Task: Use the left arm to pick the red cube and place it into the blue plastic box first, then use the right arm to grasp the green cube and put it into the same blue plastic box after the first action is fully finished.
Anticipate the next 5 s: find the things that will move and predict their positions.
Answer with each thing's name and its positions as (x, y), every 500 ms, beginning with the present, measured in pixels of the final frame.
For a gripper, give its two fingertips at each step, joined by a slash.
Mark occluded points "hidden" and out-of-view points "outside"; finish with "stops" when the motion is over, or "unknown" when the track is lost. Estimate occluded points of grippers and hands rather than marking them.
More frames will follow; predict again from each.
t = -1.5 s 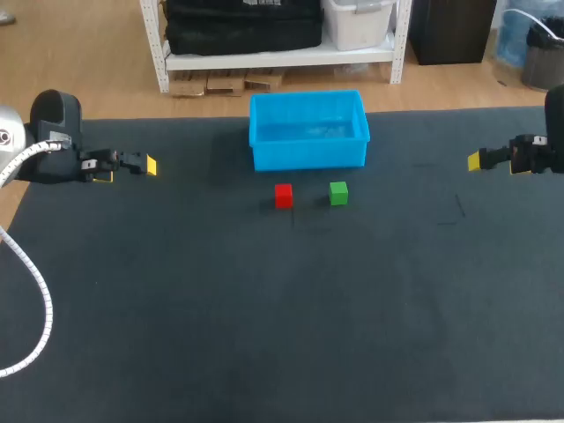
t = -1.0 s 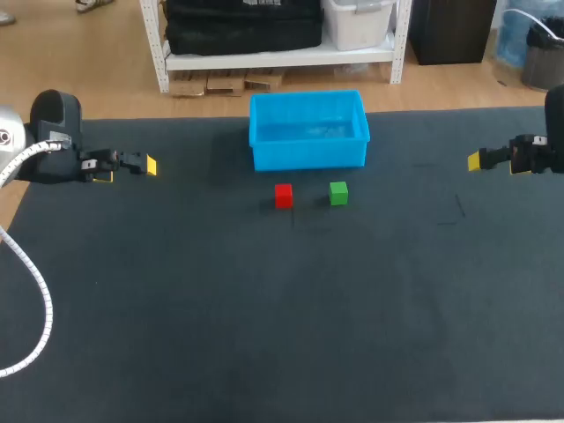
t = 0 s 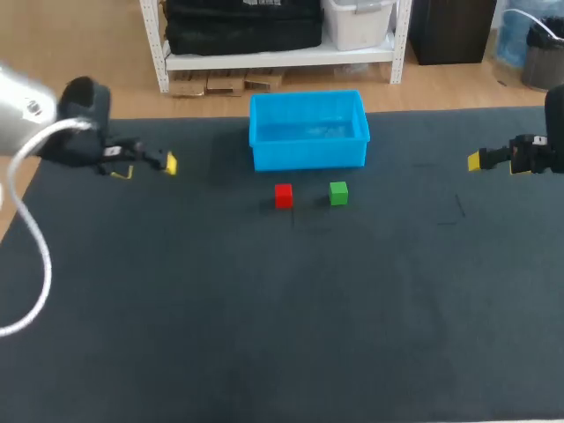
robot's left gripper: (128, 174)/(169, 170) (178, 165)/(226, 165) (179, 160)/(229, 163) (178, 167)/(229, 165) (208, 166)/(258, 161) (234, 169)/(282, 168) (251, 176)/(297, 176) (254, 188)/(299, 185) (258, 193)/(303, 190) (257, 198)/(300, 194) (270, 199)/(285, 198)

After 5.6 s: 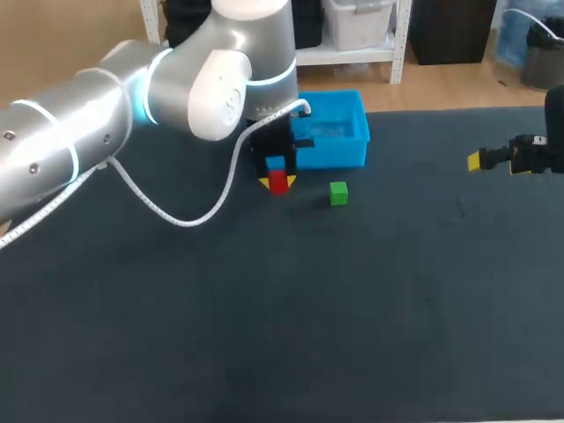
red cube: (278, 182) (266, 153) (250, 152) (247, 153) (246, 139) (252, 121) (267, 108) (275, 109) (278, 115) (285, 129) (292, 141)
robot's left gripper: (268, 185)/(283, 184) (256, 157)/(273, 156) (241, 153)/(258, 152) (239, 155)/(256, 155) (238, 146)/(254, 146) (245, 119)/(260, 120) (263, 107)/(278, 107) (271, 110)/(285, 110) (271, 117)/(286, 116) (271, 118)/(288, 118) (262, 114)/(303, 115)

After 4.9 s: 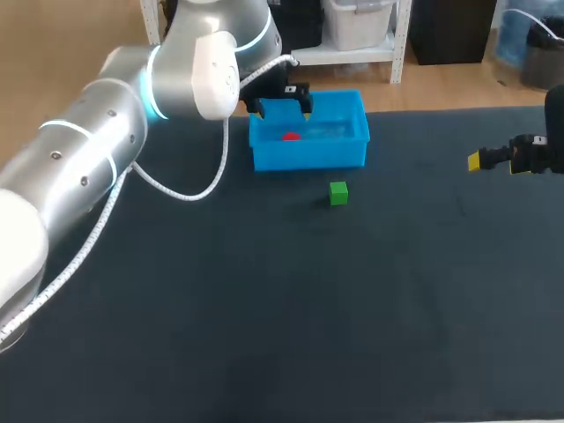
robot's left gripper: (263, 115)/(303, 116) (244, 115)/(287, 118) (221, 114)/(265, 118) (191, 151)/(236, 156) (161, 176)/(209, 179) (156, 173)/(200, 178) stops
robot's right gripper: (470, 167)/(509, 170) (470, 167)/(509, 170) (470, 167)/(509, 170) (470, 167)/(509, 170) (470, 167)/(509, 170) (470, 167)/(509, 170) (470, 167)/(509, 170) (467, 166)/(507, 163) (423, 166)/(469, 159) (381, 186)/(431, 178) (374, 184)/(426, 174)

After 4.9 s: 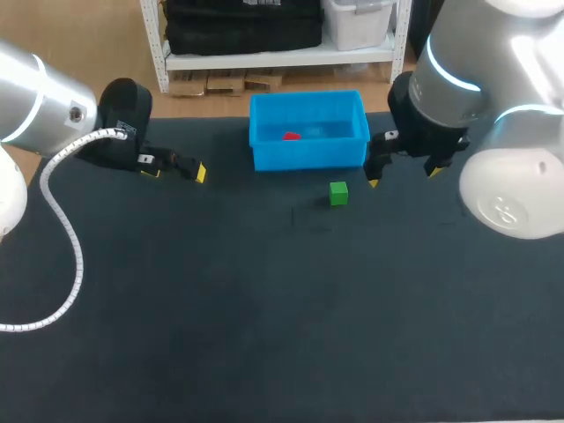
green cube: (338, 193) (338, 193) (338, 193) (338, 193) (338, 193) (338, 193) (338, 193) (344, 193) (344, 177) (343, 156) (340, 139)
robot's right gripper: (375, 183)/(426, 174) (376, 192)/(429, 186) (351, 193)/(404, 191) (331, 192)/(380, 191) (324, 193)/(371, 189) (321, 194)/(366, 189) (322, 196)/(366, 190) (334, 197)/(354, 195) (334, 180)/(349, 179) (326, 142)/(343, 141) (329, 144)/(346, 144)

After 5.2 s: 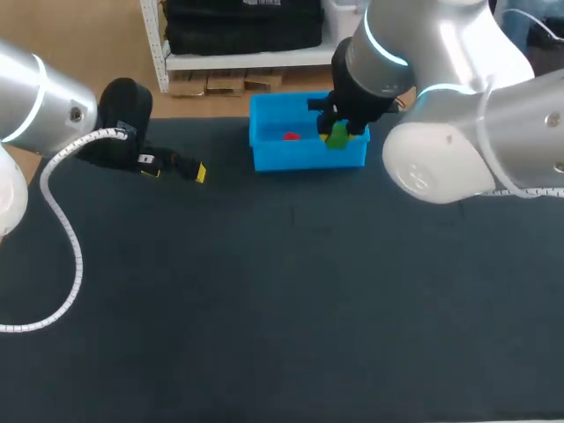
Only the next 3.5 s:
green cube: (337, 136) (326, 119) (324, 113) (325, 119) (325, 123) hidden (320, 141) (320, 141)
robot's right gripper: (326, 139)/(342, 140) (316, 121)/(332, 121) (314, 114)/(329, 115) (316, 123)/(330, 123) (316, 127)/(330, 127) (307, 126)/(337, 127) (297, 111)/(338, 113) (301, 112)/(344, 112)

